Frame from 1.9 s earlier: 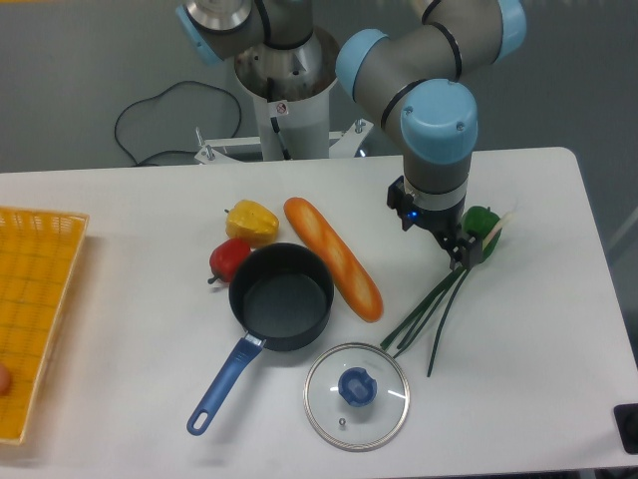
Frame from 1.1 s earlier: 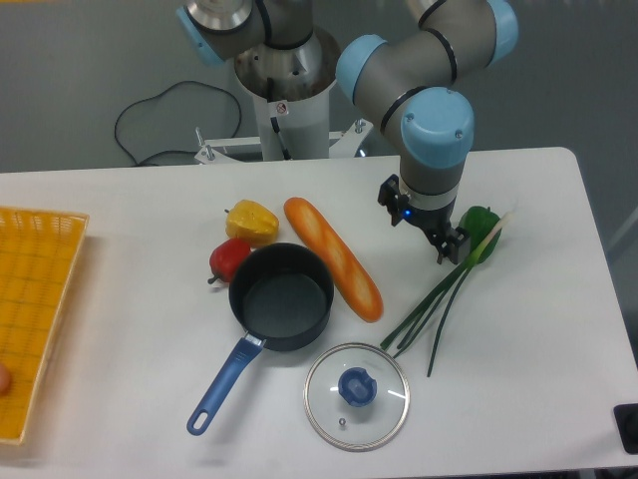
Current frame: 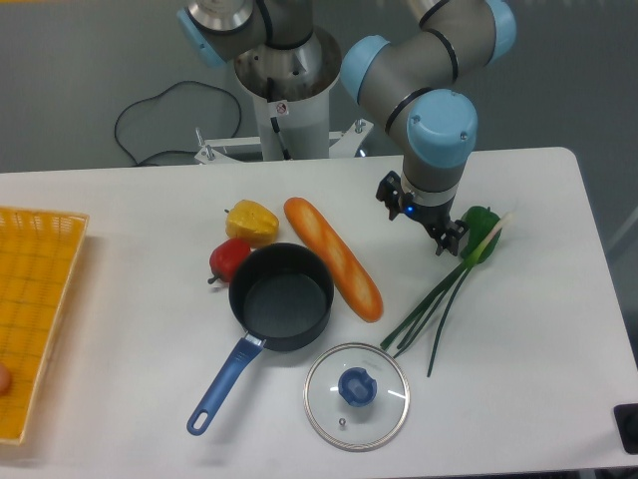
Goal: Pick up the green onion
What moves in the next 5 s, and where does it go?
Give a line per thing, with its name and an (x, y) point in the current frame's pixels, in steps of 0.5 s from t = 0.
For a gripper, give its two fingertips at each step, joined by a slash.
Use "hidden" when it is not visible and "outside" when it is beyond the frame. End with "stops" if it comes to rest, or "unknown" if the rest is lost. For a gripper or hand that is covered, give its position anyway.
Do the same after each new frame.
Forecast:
gripper: (439, 249)/(396, 217) (438, 250)/(395, 218) (431, 247)/(389, 215) (433, 249)/(389, 220) (432, 257)/(390, 227) (434, 263)/(392, 233) (445, 267)/(401, 240) (462, 267)/(418, 240) (471, 274)/(426, 248) (484, 266)/(439, 241) (519, 250)/(471, 224)

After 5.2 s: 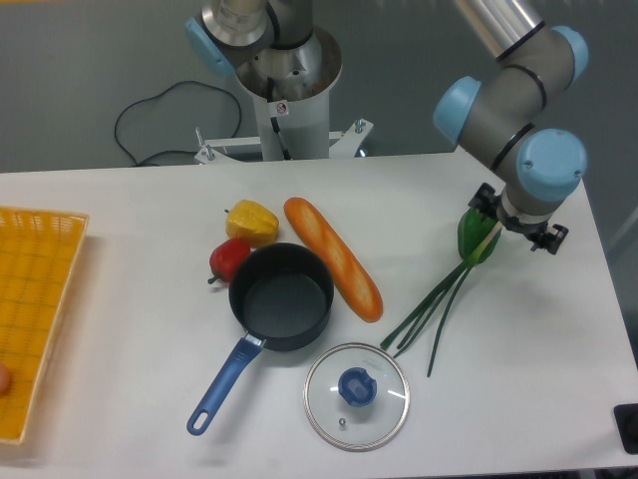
gripper: (534, 245)/(487, 218) (542, 237)/(496, 209) (540, 235)/(495, 208) (539, 235)/(493, 209) (531, 233)/(487, 207) (530, 234)/(486, 207) (526, 234)/(484, 208) (523, 233)/(484, 209) (518, 231)/(487, 211) (508, 223)/(494, 215) (505, 223)/(494, 216)

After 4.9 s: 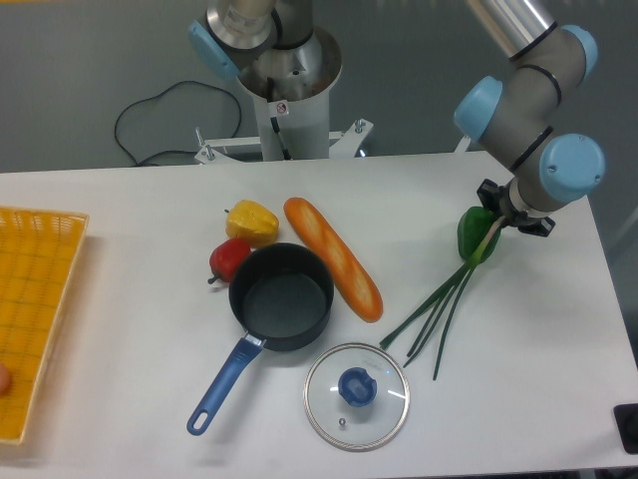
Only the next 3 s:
green onion: (449, 289) (454, 292) (462, 292) (460, 294) (445, 278) (440, 269) (435, 259)
gripper: (505, 223)/(494, 216) (509, 222)/(497, 214) (516, 220)/(505, 212) (513, 222)/(501, 214) (495, 213)/(482, 204) (485, 202)/(479, 198) (483, 185)/(477, 181)

